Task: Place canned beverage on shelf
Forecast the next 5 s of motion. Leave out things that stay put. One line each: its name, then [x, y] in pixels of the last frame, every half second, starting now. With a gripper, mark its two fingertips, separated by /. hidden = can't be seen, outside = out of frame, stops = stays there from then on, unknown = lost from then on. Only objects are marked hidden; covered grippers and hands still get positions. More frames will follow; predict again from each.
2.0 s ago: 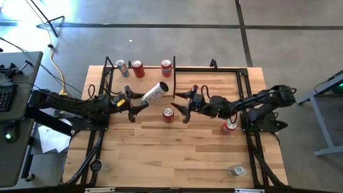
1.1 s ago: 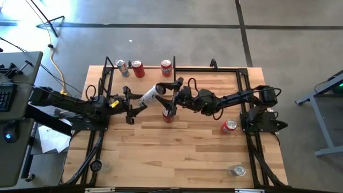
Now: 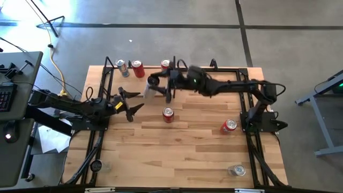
tall white can with black lid: [151, 87] [150, 73] [150, 66] stops
robot's right gripper: [150, 85]/[152, 75] [146, 71]/[145, 62] [146, 64]/[145, 56] [147, 65]/[146, 57] [146, 68]/[146, 58] [145, 67]/[145, 56] [149, 65]/[149, 54] [153, 85]/[153, 84] [155, 106]/[155, 106] [197, 115]/[197, 115] [225, 124]/[231, 118]

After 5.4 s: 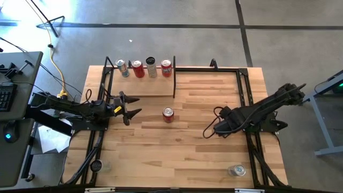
robot's right gripper: [229, 127]/[237, 120] [229, 127]/[237, 120] [225, 126]/[233, 119] [227, 127]/[234, 119] [224, 125]/[231, 117] [227, 127]/[233, 119] [226, 128]/[231, 120] [223, 128]/[229, 119] [222, 127]/[227, 118] [222, 129]/[227, 121] [224, 128]/[230, 120]

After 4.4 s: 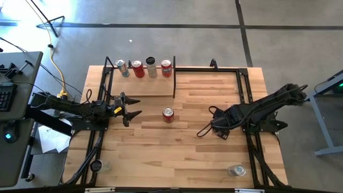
red soda can: hidden hidden [223, 127] [221, 124] [220, 124] [219, 124] [216, 122] [216, 122] [216, 122] [214, 122] [209, 123]
robot's right gripper: [222, 129]/[227, 120] [221, 128]/[227, 119] [238, 133]/[239, 131] [224, 133]/[225, 133] [222, 128]/[222, 128] [234, 126]/[234, 126] [216, 129]/[216, 129] [226, 125]/[226, 125] [228, 125]/[228, 125] [227, 118]/[227, 118] [216, 125]/[216, 125]

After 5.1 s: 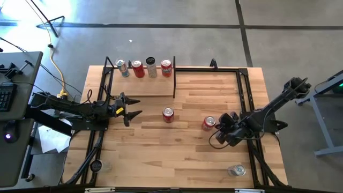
red soda can: [208, 123] [208, 123] [208, 122] [207, 120] [207, 119] [200, 119] [183, 106] [165, 89] [160, 80] [161, 79] [162, 78]
robot's right gripper: [216, 127]/[216, 126] [214, 126]/[219, 118] [209, 124]/[214, 116] [207, 121]/[212, 113] [206, 119]/[210, 113] [201, 122]/[204, 114] [185, 111]/[187, 103] [160, 89]/[161, 80] [159, 78]/[160, 71] stops

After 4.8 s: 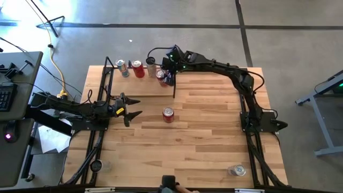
robot's left gripper: [140, 102]/[142, 111] [140, 102]/[142, 111] [140, 102]/[142, 111] [140, 102]/[142, 111] [140, 101]/[142, 110] [140, 102]/[141, 105] [141, 107]/[141, 107] [142, 111]/[142, 111] [139, 129]/[139, 129] [122, 149]/[122, 149] [104, 158]/[104, 158]
robot's right gripper: [160, 77]/[161, 70] [161, 79]/[163, 71] [164, 78]/[166, 70] [163, 77]/[166, 69] [165, 73]/[167, 65] [154, 80]/[154, 80] [142, 100]/[142, 100] [157, 113]/[157, 113] [178, 122]/[178, 122] [180, 127]/[180, 127] [181, 127]/[181, 127]

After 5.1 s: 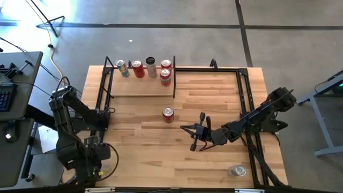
robot's left gripper: [101, 159]/[101, 159] [99, 158]/[101, 163] [98, 157]/[101, 169] [96, 159]/[97, 172] [97, 156]/[99, 169] [96, 154]/[99, 166] [93, 154]/[95, 166] [93, 155]/[96, 167] [95, 152]/[98, 167] stops

